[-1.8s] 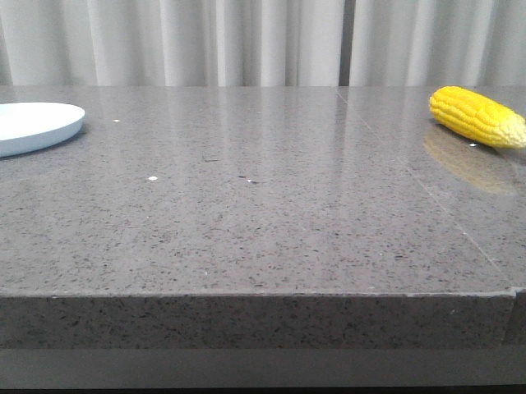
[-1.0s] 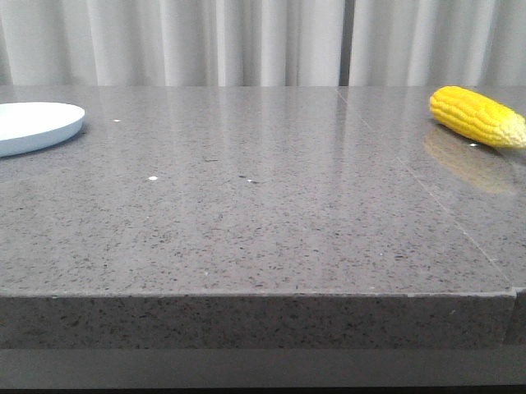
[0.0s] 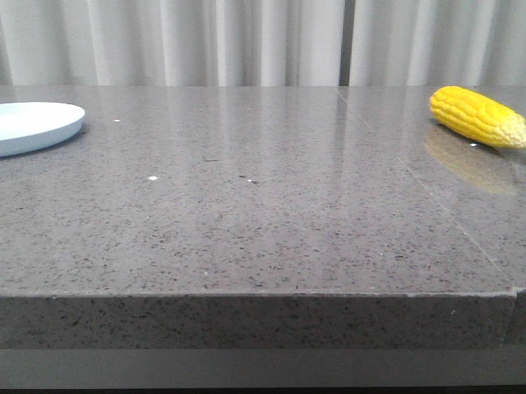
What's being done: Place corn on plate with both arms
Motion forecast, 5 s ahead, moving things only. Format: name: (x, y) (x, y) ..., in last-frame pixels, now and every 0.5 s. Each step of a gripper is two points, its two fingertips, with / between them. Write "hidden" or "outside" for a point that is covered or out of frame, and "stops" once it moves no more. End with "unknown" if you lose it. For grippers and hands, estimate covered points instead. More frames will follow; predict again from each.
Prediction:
light blue plate: (2, 130) (2, 130) (2, 130) (2, 130) (2, 130) (2, 130) (2, 130) (6, 130) (28, 102) (141, 77) (239, 126)
robot's left gripper: outside outside outside outside outside outside outside outside outside (63, 25)/(64, 25) (171, 69)/(172, 69)

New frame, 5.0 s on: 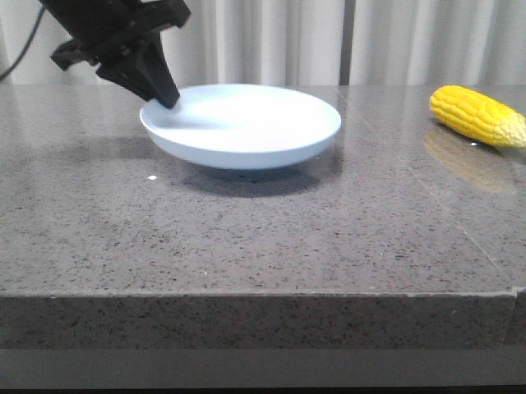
light blue plate: (240, 126) (245, 154) stops
yellow corn cob: (478, 117) (478, 117) (478, 117) (478, 117) (478, 117) (478, 117) (478, 117) (481, 118) (480, 103) (388, 106) (297, 110)
robot's left gripper: (172, 70)/(173, 70) (168, 97)/(189, 91) outside outside outside outside stops
robot's right gripper: outside outside outside outside outside outside (498, 44)/outside (450, 118)/(503, 116) (458, 110)/(493, 109) outside (232, 79)/(268, 81)

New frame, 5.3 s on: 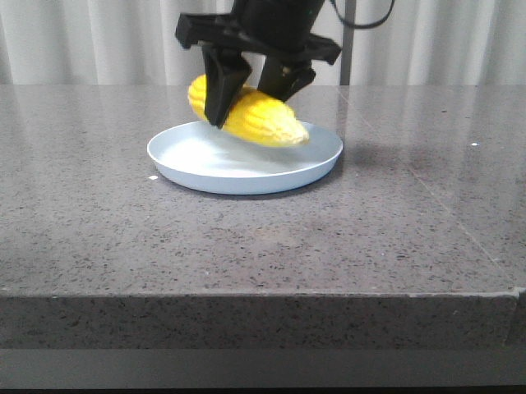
yellow corn cob: (247, 112) (241, 130) stops
robot's right gripper: (222, 123)/(261, 123) (225, 87)/(279, 87) outside outside outside outside outside stops

